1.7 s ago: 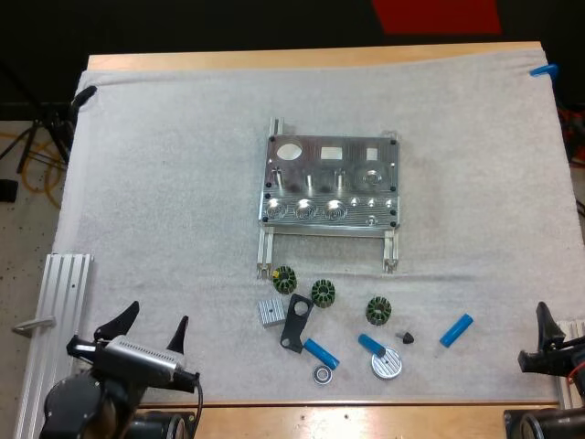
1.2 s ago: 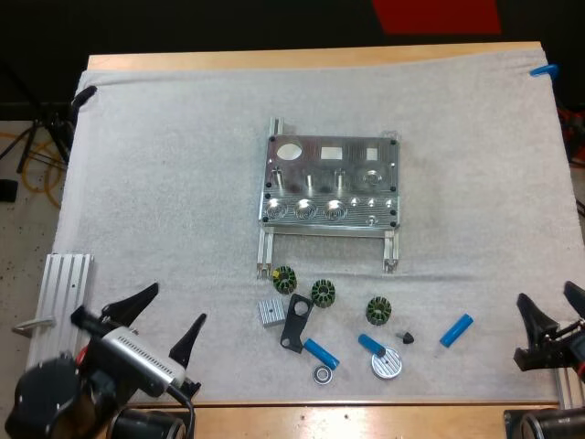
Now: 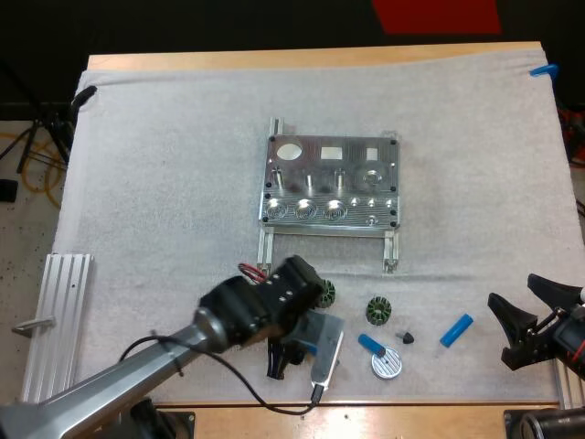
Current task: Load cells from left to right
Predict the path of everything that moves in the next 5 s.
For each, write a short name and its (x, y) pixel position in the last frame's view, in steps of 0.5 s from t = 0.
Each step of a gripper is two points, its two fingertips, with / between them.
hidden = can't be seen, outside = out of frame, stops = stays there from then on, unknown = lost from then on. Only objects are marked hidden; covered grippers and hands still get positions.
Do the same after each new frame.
blue cylindrical cell: (321, 354) (321, 354) (321, 354) (333, 338) (345, 322) (356, 305) (359, 302) (362, 299) (365, 296) stops
robot's left gripper: (326, 299)/(322, 342) (345, 319)/(335, 358) (341, 324)/(331, 362) (336, 336)/(331, 352) (348, 321)/(347, 335) (359, 296)/(360, 312) (367, 290)/(369, 305) (367, 289)/(370, 305) (367, 289)/(370, 305) (373, 285)/(375, 301) (373, 284)/(377, 306)
robot's right gripper: (492, 301)/(530, 274) (491, 301)/(530, 274) (491, 301)/(530, 274) (491, 301)/(530, 274) (491, 295)/(530, 271) (466, 295)/(496, 271) (430, 303)/(453, 277) (382, 299)/(400, 273) (370, 302)/(384, 277) (373, 296)/(377, 287) (372, 296)/(377, 287)

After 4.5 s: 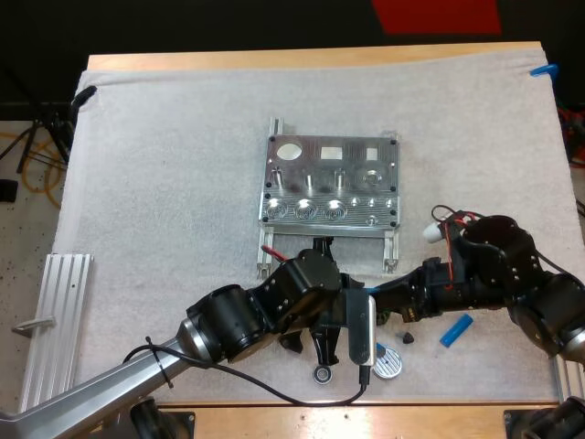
blue cylindrical cell: (367, 294) (368, 294) (374, 274) (390, 233) hidden hidden hidden hidden hidden hidden hidden
robot's left gripper: (373, 285)/(375, 301) (373, 284)/(377, 306) (333, 255)/(356, 304) (251, 260)/(287, 306) (195, 271)/(240, 300) stops
robot's right gripper: (373, 296)/(377, 287) (372, 296)/(377, 287) (377, 278)/(383, 269) (398, 237)/(407, 226) (370, 187)/(379, 176) (353, 185)/(361, 174) (352, 193)/(359, 183) (354, 198)/(361, 187) (352, 198)/(359, 187) (354, 199)/(361, 189) (350, 196)/(357, 186)

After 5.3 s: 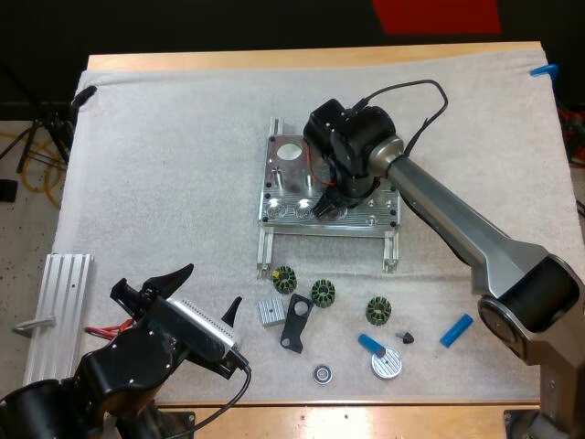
robot's left gripper: (194, 272)/(240, 298) (194, 272)/(240, 298) (194, 272)/(240, 298) (194, 272)/(240, 298) (194, 272)/(240, 298) (223, 273)/(264, 308) (299, 274)/(328, 320) (323, 258)/(336, 306) (347, 282)/(346, 324) (378, 313)/(368, 354) (391, 315)/(380, 356)
robot's right gripper: (351, 196)/(358, 186) (354, 192)/(362, 182) (356, 195)/(363, 186) (356, 202)/(373, 182) (353, 181)/(381, 150) (356, 179)/(388, 144) (389, 249)/(424, 214) (457, 308)/(500, 280) (465, 328)/(509, 306) (440, 341)/(478, 317) (440, 341)/(478, 317)

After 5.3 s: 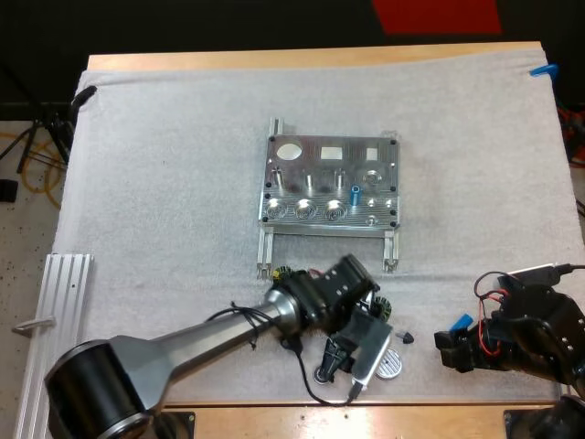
robot's left gripper: (396, 329)/(383, 367) (395, 328)/(385, 357) (394, 341)/(390, 353) (386, 297)/(387, 311) (388, 298)/(389, 313) (384, 299)/(386, 314) (384, 300)/(385, 314) (378, 300)/(379, 315) (380, 304)/(381, 318) (381, 304)/(382, 319) (372, 280)/(377, 322)
robot's right gripper: (440, 341)/(478, 317) (440, 341)/(478, 317) (440, 341)/(478, 317) (423, 328)/(459, 303) (383, 307)/(415, 284) (374, 304)/(392, 291) (371, 307)/(392, 291) (363, 310)/(384, 294) (355, 315)/(374, 299) (360, 311)/(369, 303) (359, 300)/(368, 292)

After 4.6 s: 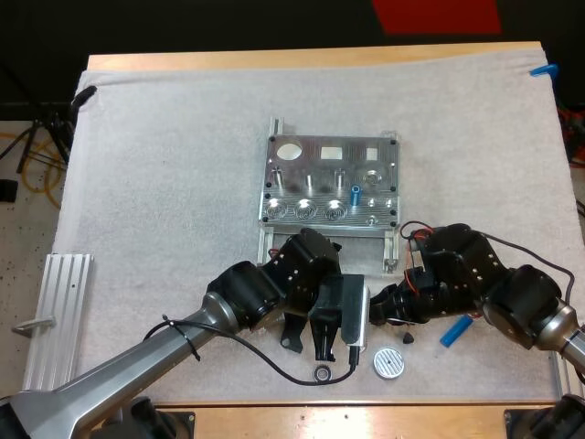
blue cylindrical cell: hidden hidden (375, 254) hidden hidden hidden (373, 193) stops
robot's left gripper: (381, 304)/(382, 319) (370, 278)/(375, 316) (312, 279)/(328, 317) (274, 263)/(303, 292) (267, 256)/(299, 281) stops
robot's right gripper: (360, 311)/(369, 303) (362, 292)/(371, 285) (370, 251)/(381, 242) (355, 191)/(365, 181) (362, 183)/(371, 173) (373, 185)/(382, 176) (368, 190)/(377, 181) (367, 190)/(376, 181) (365, 192)/(375, 184) (367, 193)/(376, 185) (361, 203)/(391, 175)

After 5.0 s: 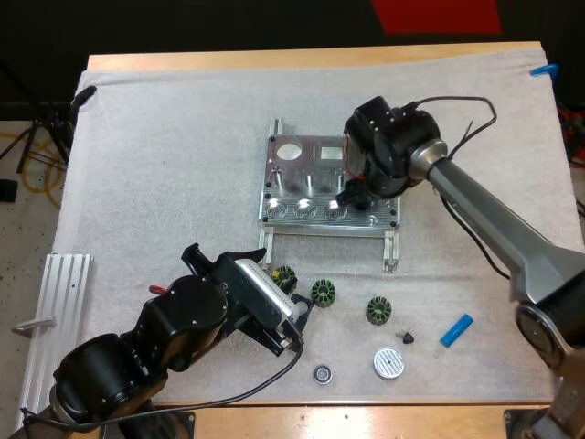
robot's left gripper: (268, 255)/(299, 280) (268, 254)/(299, 281) (297, 244)/(337, 291) (351, 261)/(382, 313) (419, 311)/(449, 365) (450, 308)/(483, 357) (466, 324)/(499, 369) (468, 330)/(495, 362) (453, 331)/(479, 362) (462, 336)/(477, 355) (459, 329)/(465, 341)
robot's right gripper: (361, 203)/(391, 175) (367, 164)/(406, 130) (415, 194)/(462, 156) (477, 261)/(533, 230) (552, 299)/outside outside (567, 370)/outside stops

